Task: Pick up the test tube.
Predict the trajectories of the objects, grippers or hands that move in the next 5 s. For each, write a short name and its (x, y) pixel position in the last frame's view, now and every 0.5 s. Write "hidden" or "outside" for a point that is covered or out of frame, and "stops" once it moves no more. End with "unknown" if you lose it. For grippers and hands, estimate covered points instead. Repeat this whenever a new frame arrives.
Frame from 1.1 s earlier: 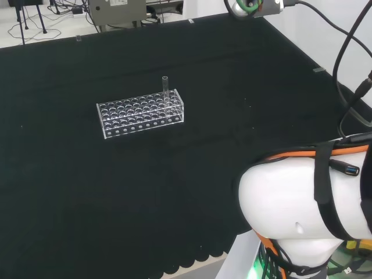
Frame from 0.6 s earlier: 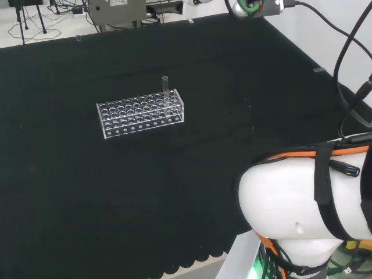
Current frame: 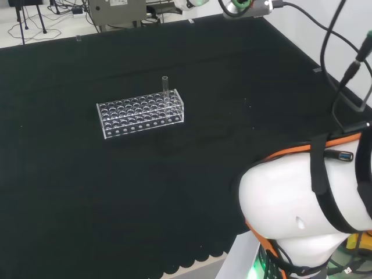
robot's hand: outside outside (166, 13) (163, 30) (163, 52) (166, 67) (169, 76) (166, 81) (165, 84) (161, 84) (165, 77)

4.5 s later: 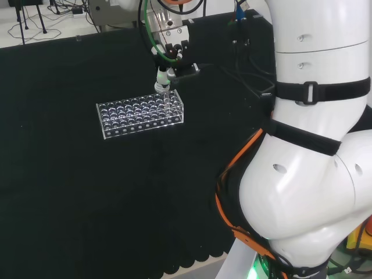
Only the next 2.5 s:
clear test tube: (166, 97) (165, 91) (165, 85) (165, 79) (165, 71) (163, 62)
robot's hand: (161, 84) (165, 77) (165, 73) (166, 65) (167, 57) (165, 44)

